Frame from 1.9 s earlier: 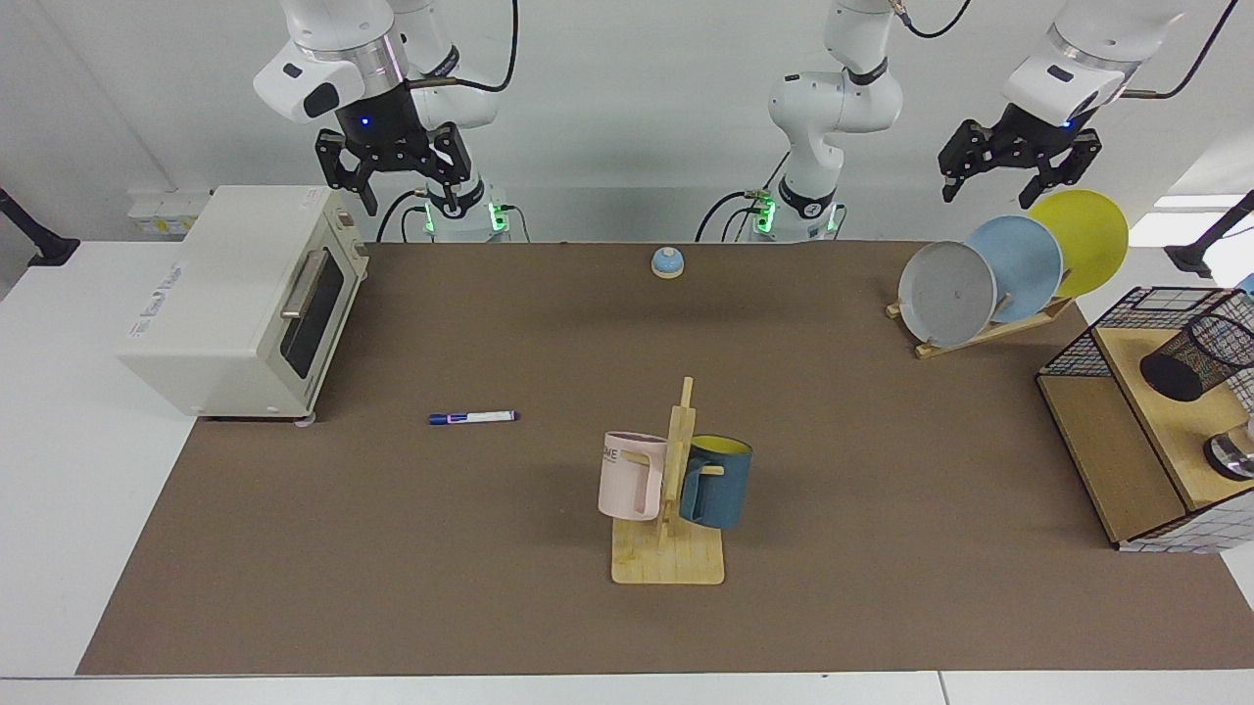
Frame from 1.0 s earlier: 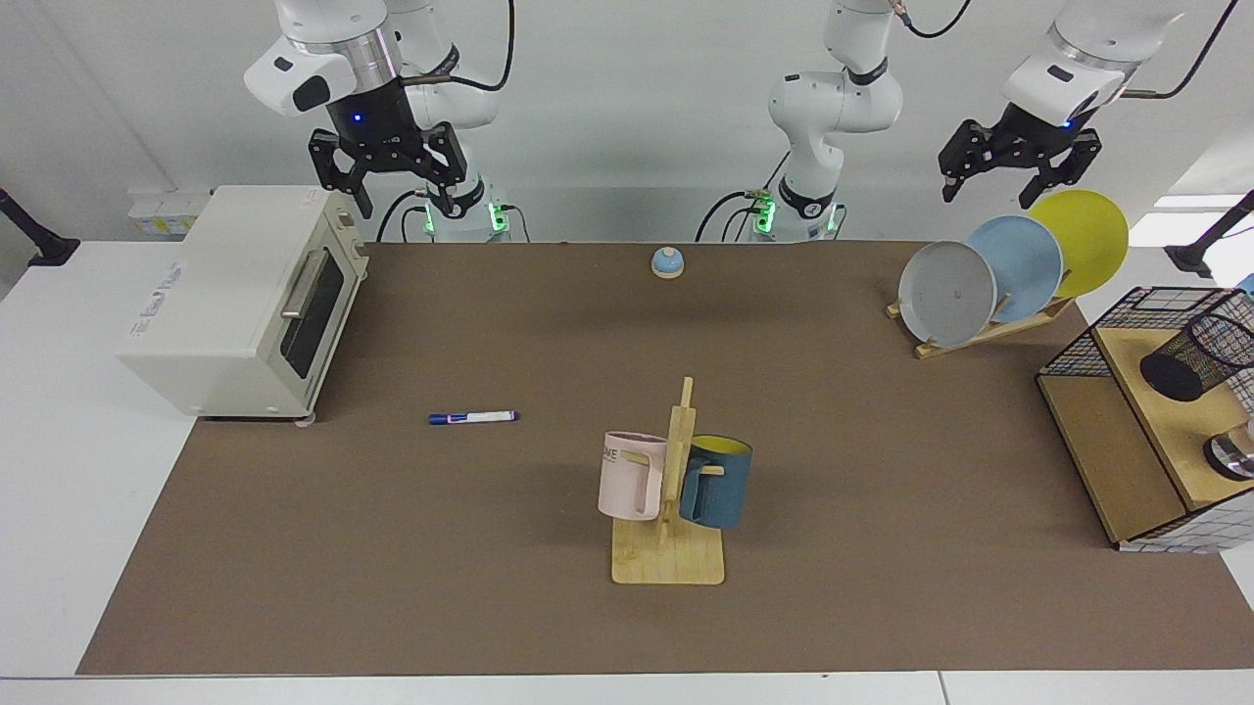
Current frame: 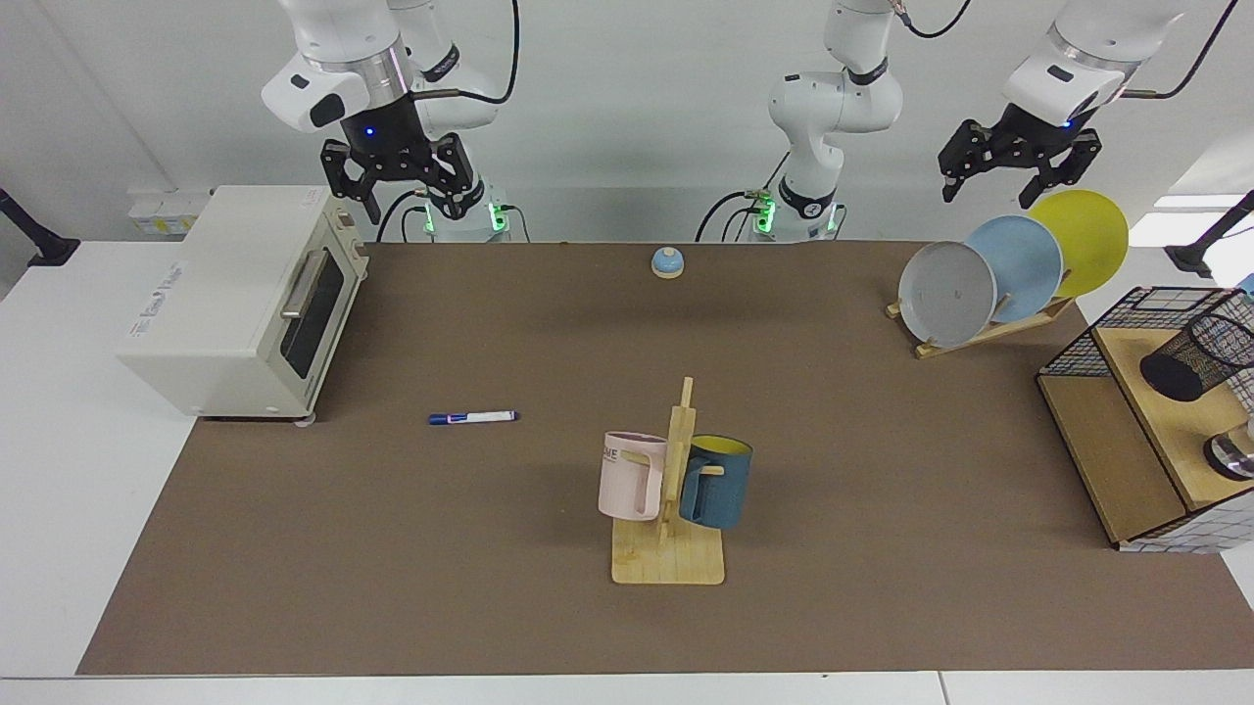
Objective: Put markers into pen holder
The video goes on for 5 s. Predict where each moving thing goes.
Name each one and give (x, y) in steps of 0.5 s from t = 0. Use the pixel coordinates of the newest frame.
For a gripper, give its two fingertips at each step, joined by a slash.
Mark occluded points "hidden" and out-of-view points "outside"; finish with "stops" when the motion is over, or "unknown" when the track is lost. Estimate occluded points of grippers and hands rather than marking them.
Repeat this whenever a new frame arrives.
blue and white marker: (472, 417) (472, 417) (472, 417) (472, 417) (472, 417) (472, 417) (472, 417) (472, 417) (472, 417) (471, 422) (460, 355)
robot's right gripper: (380, 215)/(453, 211) (393, 272)/(456, 282) (431, 316)/(470, 348) (443, 341)/(458, 383) (451, 357)/(452, 401) (473, 386)/(472, 429) (474, 397)/(473, 439) (467, 406)/(465, 440) (467, 421)/(467, 429) (466, 420)/(466, 427) (453, 353)/(453, 361)

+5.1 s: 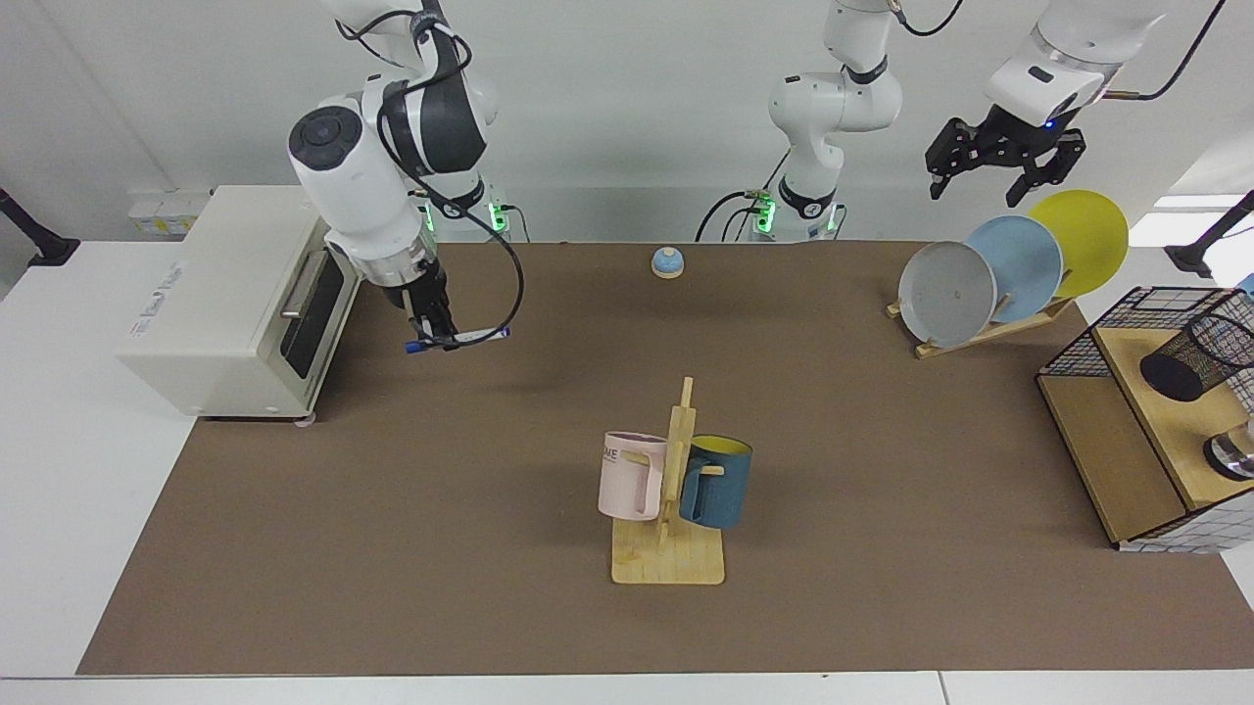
blue and white marker: (458, 341) (525, 241) (613, 202) (630, 202) (637, 197) (640, 194) (638, 195) (637, 196) (649, 196) (650, 201) (687, 226)
robot's left gripper: (937, 195)/(1008, 201) (933, 194)/(1004, 202) (850, 180)/(915, 208) (726, 163)/(764, 203) (661, 154)/(686, 194) (647, 173)/(667, 212) (647, 188)/(655, 206) (646, 192)/(650, 200) (651, 196)/(655, 204) (661, 204)/(666, 212) (718, 232)/(726, 240)
robot's right gripper: (451, 339)/(452, 347) (506, 247)/(508, 255) (608, 202)/(609, 210) (621, 204)/(622, 212) (628, 199)/(631, 206) (632, 194)/(635, 200) (631, 194)/(634, 200) (629, 195)/(632, 201) (586, 189)/(606, 218) (512, 194)/(564, 218) (429, 214)/(492, 224)

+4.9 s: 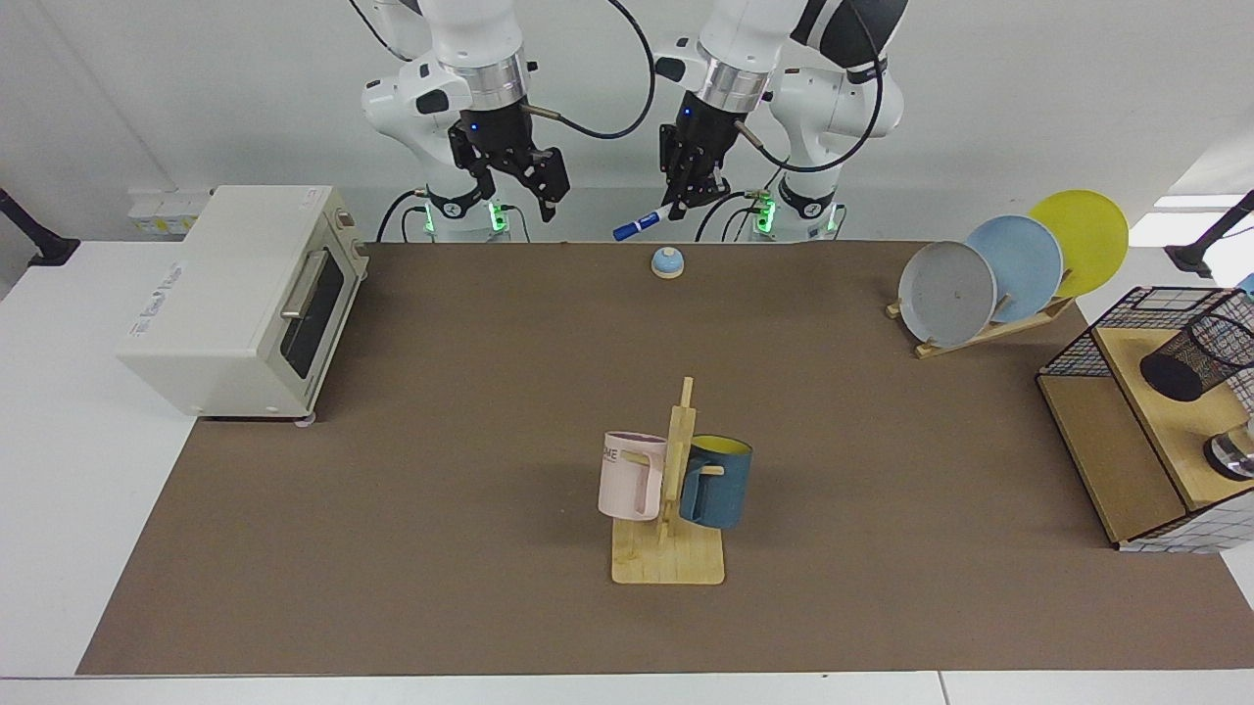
blue and white marker: (660, 213) (756, 257) (824, 270) (862, 276) (906, 268) (970, 257) (1061, 240) (1169, 220) (1225, 219) (1238, 285) (1236, 330)
robot's left gripper: (696, 223)/(703, 231) (774, 246)/(782, 253) (831, 254)/(840, 261) (870, 258)/(880, 263) (920, 247)/(931, 251) (1018, 223)/(1030, 226) (1122, 202)/(1135, 206) (1211, 187)/(1223, 193) (1248, 183)/outside outside outside
robot's right gripper: (455, 206)/(516, 219) (389, 245)/(453, 252) (347, 264)/(417, 268) (342, 262)/(414, 265) (338, 239)/(408, 244) stops

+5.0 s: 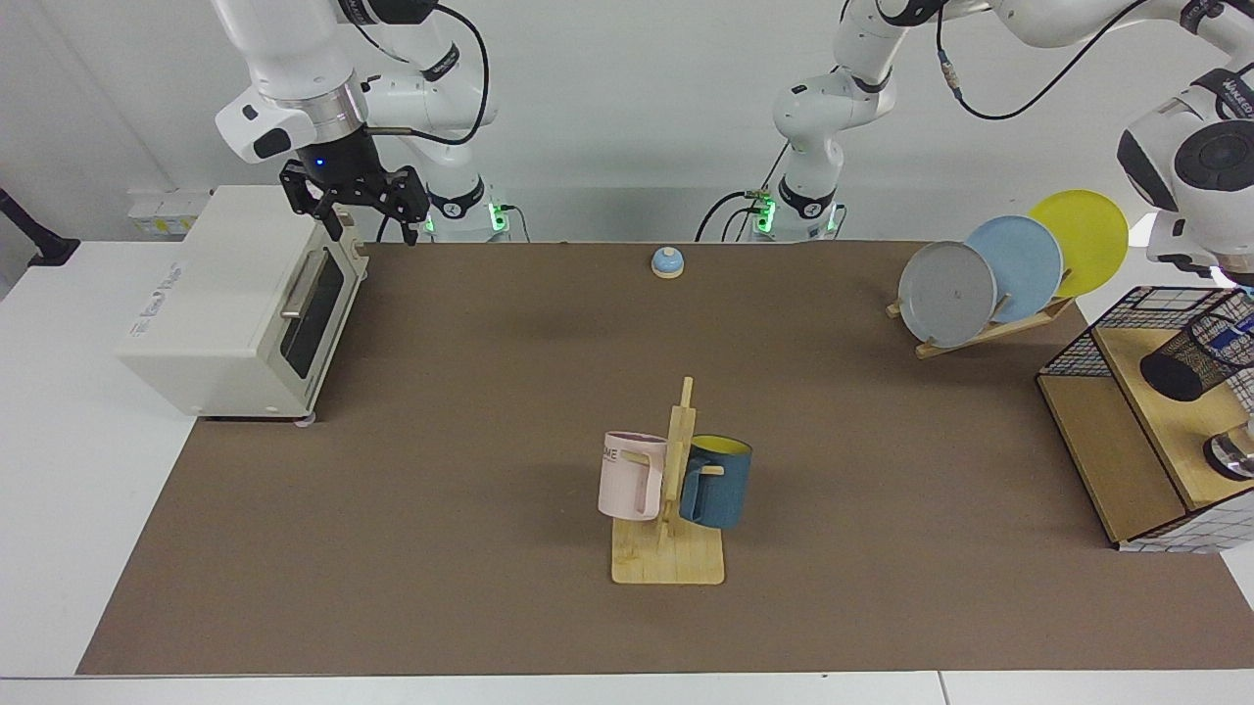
blue and white marker: (1236, 331) (1231, 340) (1223, 347) stops
robot's left gripper: outside outside (1248, 326)/outside (1244, 328)/(1252, 337) (1242, 329)/(1251, 338) (1241, 328)/(1251, 338) (1238, 323)/outside (1252, 290)/outside (1179, 218)/(1234, 250) (1005, 200)/(1076, 225) (921, 203)/(993, 216)

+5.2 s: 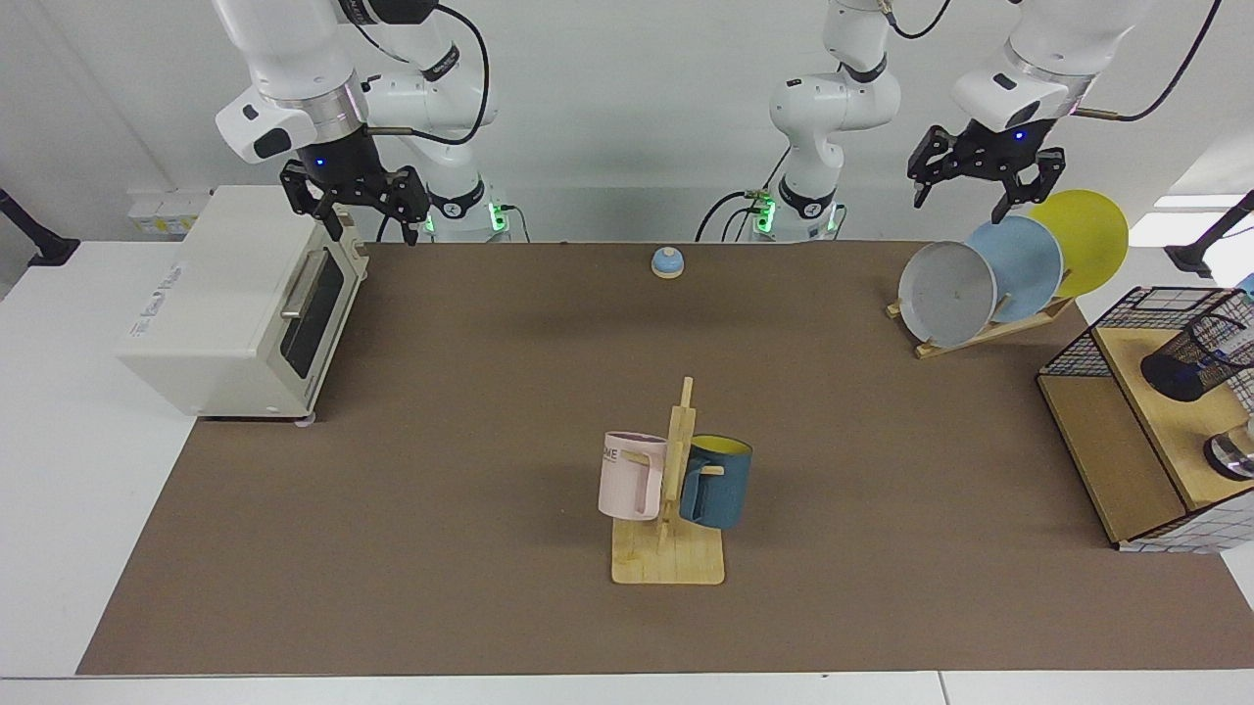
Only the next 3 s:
robot's left gripper: (920, 205)/(992, 219) (930, 212)/(1005, 226) (948, 204)/(1023, 216) (940, 200)/(1014, 212) (949, 205)/(1024, 216) (947, 217)/(1021, 228) (948, 226)/(1021, 236)

